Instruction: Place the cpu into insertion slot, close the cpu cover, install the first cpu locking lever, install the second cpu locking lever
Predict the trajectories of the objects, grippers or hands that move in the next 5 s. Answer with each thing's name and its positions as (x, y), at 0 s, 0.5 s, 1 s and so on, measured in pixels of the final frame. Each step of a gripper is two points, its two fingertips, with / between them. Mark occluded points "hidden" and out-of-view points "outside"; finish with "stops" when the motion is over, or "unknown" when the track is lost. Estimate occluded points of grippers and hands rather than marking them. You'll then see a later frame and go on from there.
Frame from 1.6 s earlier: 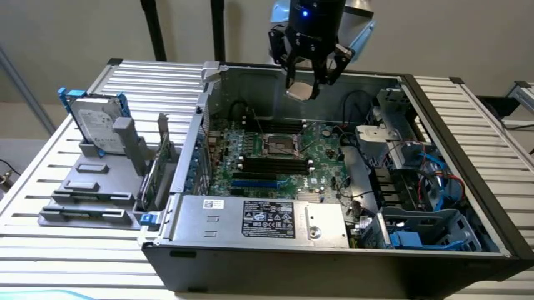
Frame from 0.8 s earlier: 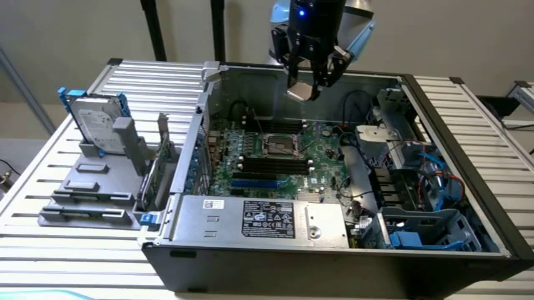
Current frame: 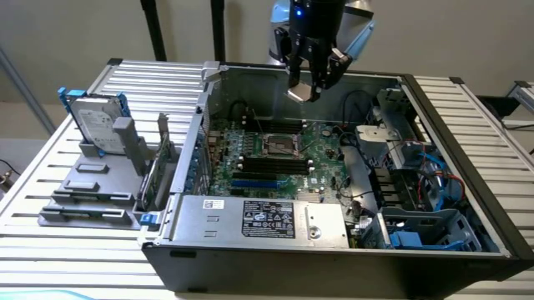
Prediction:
gripper: (313, 99)/(294, 87) (313, 100)/(295, 88) (312, 101)/(295, 88) (311, 101)/(295, 89) (310, 102)/(295, 89) (308, 103)/(294, 90) (307, 104)/(294, 90) (305, 105)/(294, 90) (304, 106)/(294, 91) stops

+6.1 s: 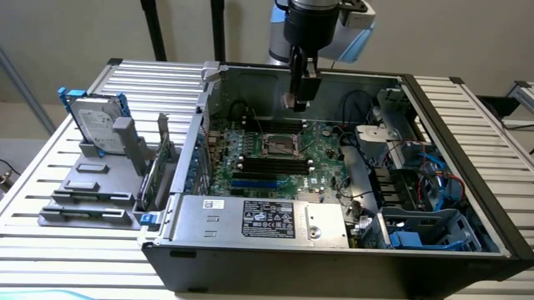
silver CPU chip: (295, 101) (293, 102) (291, 103) (289, 105) (288, 107) (288, 110) (287, 112) (287, 115) (286, 118) (286, 122) (286, 125)
gripper: (299, 110)/(295, 95) (297, 111)/(293, 96) (292, 112)/(289, 98) (291, 114)/(288, 99) (289, 116)/(287, 102) (289, 119)/(287, 105) (288, 122)/(286, 108) (288, 126)/(286, 111) (289, 129)/(287, 115) (288, 133)/(286, 118) (288, 136)/(286, 122)

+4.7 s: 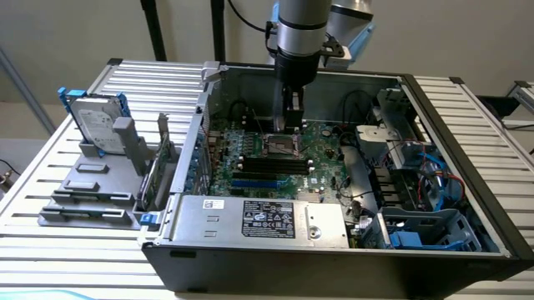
silver CPU chip: (286, 123) (286, 126) (285, 130) (284, 133) (284, 136) (283, 139) stops
gripper: (288, 134)/(286, 120) (287, 138)/(286, 123) (287, 141)/(285, 126) (285, 144)/(283, 129) (284, 147)/(282, 133) (283, 150)/(282, 136) (283, 153)/(282, 139) stops

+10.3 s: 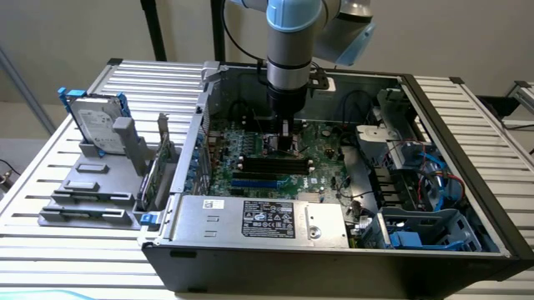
gripper: (281, 156)/(280, 142) (281, 156)/(280, 142) (281, 156)/(280, 142) (281, 156)/(280, 142) (281, 157)/(280, 140) (281, 156)/(281, 139) (282, 151)/(281, 135) (281, 146)/(280, 136) (275, 142)/(275, 140) (266, 140)/(266, 140) (263, 140)/(263, 139)

